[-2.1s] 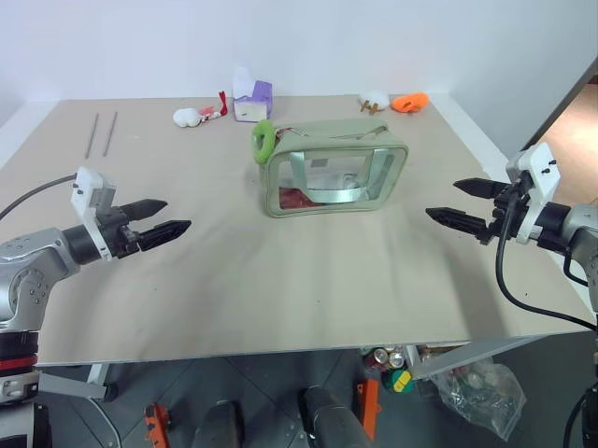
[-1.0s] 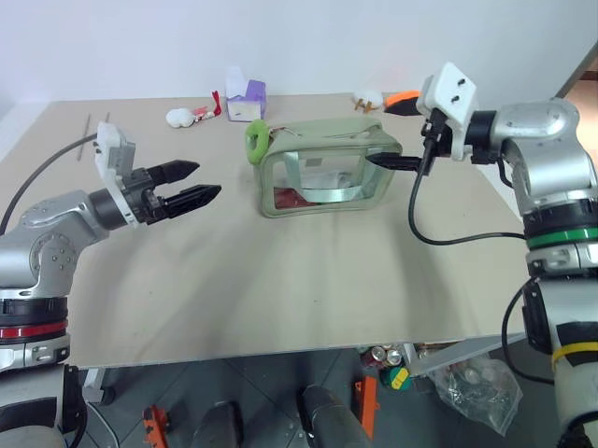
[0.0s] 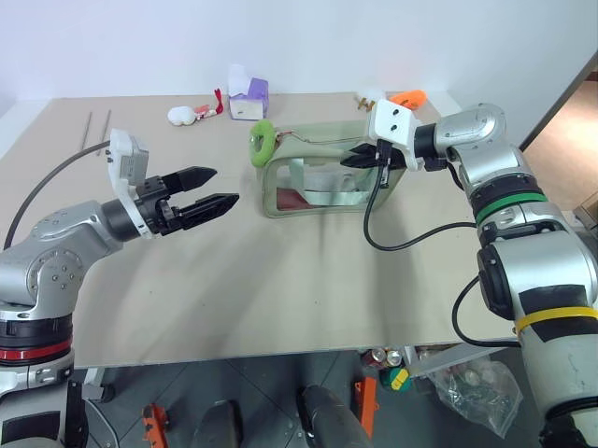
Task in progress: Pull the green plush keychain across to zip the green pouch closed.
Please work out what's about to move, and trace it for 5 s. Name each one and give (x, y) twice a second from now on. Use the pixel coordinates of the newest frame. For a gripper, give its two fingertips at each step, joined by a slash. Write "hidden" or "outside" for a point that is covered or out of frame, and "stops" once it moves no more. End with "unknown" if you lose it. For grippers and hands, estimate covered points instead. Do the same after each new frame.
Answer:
green pouch with clear window: (329, 169) (331, 168) (315, 179) (296, 195) (278, 211) (276, 217) stops
green plush ring keychain: (263, 143) (265, 141) (244, 146) (221, 159) (197, 173) (193, 188) (195, 187) stops
left gripper: (218, 172)/(239, 196) (217, 146)/(242, 168) (215, 141)/(241, 164) (215, 140)/(241, 161) (215, 138)/(241, 159) (212, 144)/(237, 167) (233, 152)/(252, 183) (240, 154)/(255, 187) (223, 152)/(241, 179) (146, 152)/(169, 158) (171, 185)/(192, 191)
right gripper: (349, 150)/(340, 162) (350, 150)/(342, 162) (335, 160)/(325, 174) (316, 175)/(305, 191) (296, 190)/(286, 207) (289, 168)/(280, 192) (339, 167)/(331, 196) (366, 188)/(359, 211) (354, 203)/(346, 214) (352, 210)/(343, 218) (353, 212)/(344, 220)

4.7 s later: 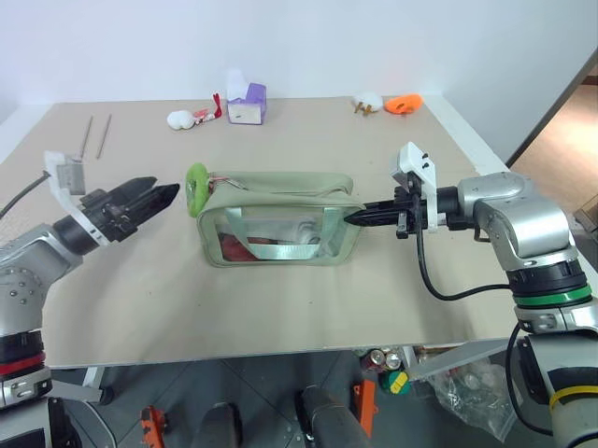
green plush ring keychain: (197, 190) (199, 187) (218, 182) (244, 176) (267, 175) (266, 175) (267, 174) (264, 167) stops
left gripper: (157, 179)/(180, 186) (181, 188)/(200, 195) (207, 182)/(222, 188) (235, 170)/(246, 176) (256, 156)/(265, 164) (214, 140)/(231, 152) (195, 197)/(210, 208) (193, 174)/(206, 184) (203, 194)/(215, 207) (209, 205)/(219, 216) (211, 209)/(220, 215)

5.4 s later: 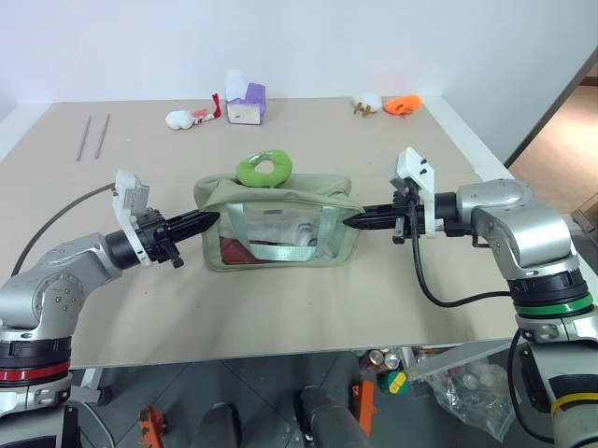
green pouch with clear window: (278, 221) (278, 221) (282, 222) (288, 222) (288, 222) (289, 222) (294, 220) (297, 221) (298, 222) (294, 221) (290, 220)
green plush ring keychain: (263, 169) (263, 169) (267, 170) (272, 173) (273, 174) (290, 174) (377, 157) hidden hidden (377, 221) (362, 232)
left gripper: (213, 212)/(221, 215) (213, 211)/(221, 214) (215, 213)/(223, 216) (219, 217)/(226, 220) (219, 217)/(227, 220) (220, 217)/(228, 219) (224, 217)/(232, 220) (228, 219)/(236, 222) (229, 220)/(238, 223) (209, 212)/(220, 217) (149, 197)/(167, 205)
right gripper: (351, 214)/(342, 222) (364, 182)/(352, 202) (347, 135)/(336, 149) (284, 145)/(281, 148) (275, 164)/(271, 166) (295, 166)/(292, 168) (384, 147)/(381, 149) (394, 177)/(392, 182) (382, 209)/(381, 218) (398, 194)/(392, 213) (454, 175)/(439, 196)

